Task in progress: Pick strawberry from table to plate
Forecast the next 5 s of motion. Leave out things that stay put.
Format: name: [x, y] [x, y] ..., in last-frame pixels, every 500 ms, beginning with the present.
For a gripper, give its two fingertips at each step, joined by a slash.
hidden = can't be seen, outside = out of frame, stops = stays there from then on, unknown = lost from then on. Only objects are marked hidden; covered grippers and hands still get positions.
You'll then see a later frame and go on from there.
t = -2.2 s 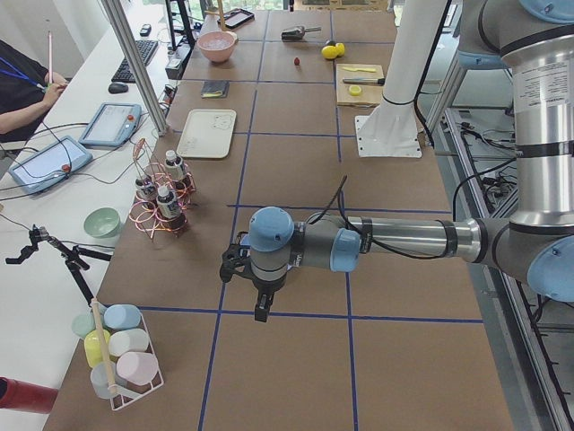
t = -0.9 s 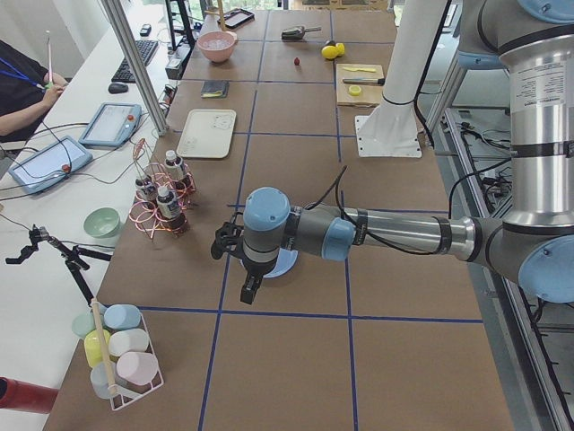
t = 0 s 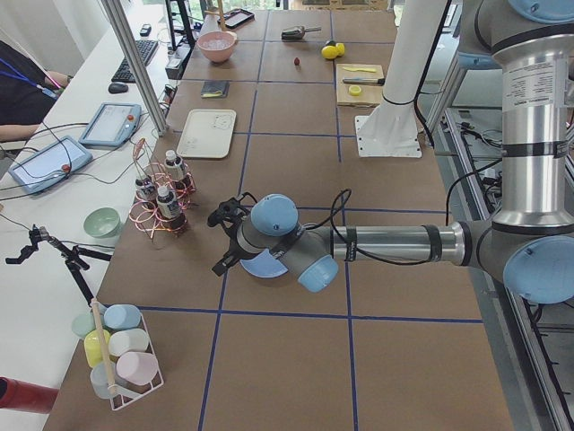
blue plate: [268, 251] [268, 251] [268, 251] [268, 251] [269, 227] [270, 198] [271, 168] [283, 135] [289, 128] [292, 129] [294, 129]
robot's left gripper: [223, 268]/[245, 247] [244, 275]/[254, 251] [256, 276]/[258, 264] [260, 279]/[262, 268] [261, 270]/[262, 269] [260, 231]/[261, 231] [265, 178]/[265, 177] [277, 145]/[278, 145] [285, 147]/[285, 146] stops

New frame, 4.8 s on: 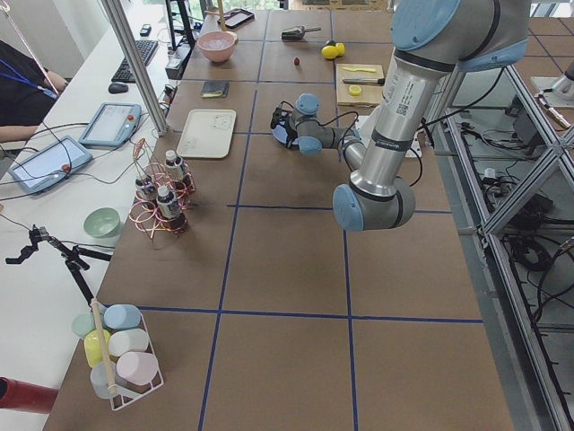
robot's left gripper: [287, 145]/[287, 145] [287, 147]/[287, 145] [281, 151]/[286, 140] [252, 173]/[265, 157] [222, 243]/[239, 222] [233, 295]/[246, 267] [248, 308]/[261, 278] [245, 304]/[259, 274] stops
robot's right gripper: [282, 13]/[280, 7] [282, 13]/[280, 7] [281, 13]/[279, 7] [278, 12]/[274, 6] [279, 20]/[275, 14] [281, 25]/[278, 20] [285, 39]/[283, 32] [290, 57]/[289, 49] [291, 64]/[289, 56] [295, 68]/[293, 60] [297, 70]/[294, 63]

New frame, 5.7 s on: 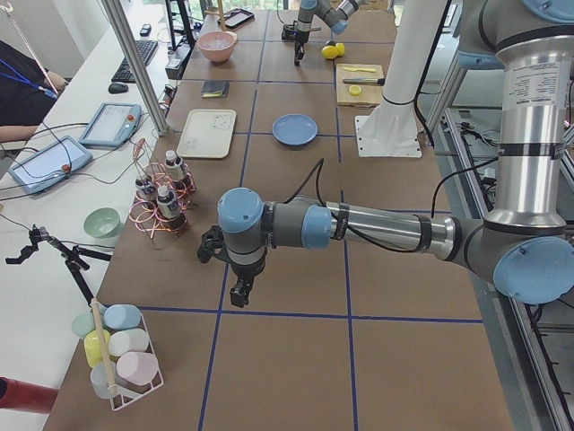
red strawberry: [297, 61] hidden hidden hidden hidden hidden hidden hidden [295, 129] stops
robot's right gripper: [297, 69]/[295, 66] [295, 69]/[294, 67] [286, 85]/[285, 82] [287, 111]/[287, 107] [289, 131]/[289, 126] [292, 135]/[292, 130] [293, 136]/[293, 131] [293, 136]/[294, 131] [283, 125]/[285, 114] [258, 71]/[258, 61] [263, 26]/[259, 16]

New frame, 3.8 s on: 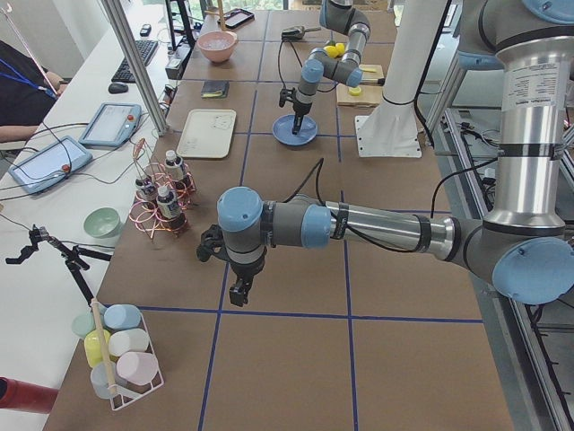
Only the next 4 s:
robot's left gripper: [244, 301]/[258, 271] [243, 300]/[257, 270] [248, 306]/[261, 275] [254, 305]/[265, 273] [254, 303]/[265, 271] [256, 304]/[267, 272] [260, 307]/[271, 275] stops
robot's right gripper: [291, 135]/[293, 126] [268, 101]/[270, 90] [258, 40]/[255, 31] [273, 17]/[269, 8] [291, 12]/[290, 4] [294, 13]/[294, 6] stops

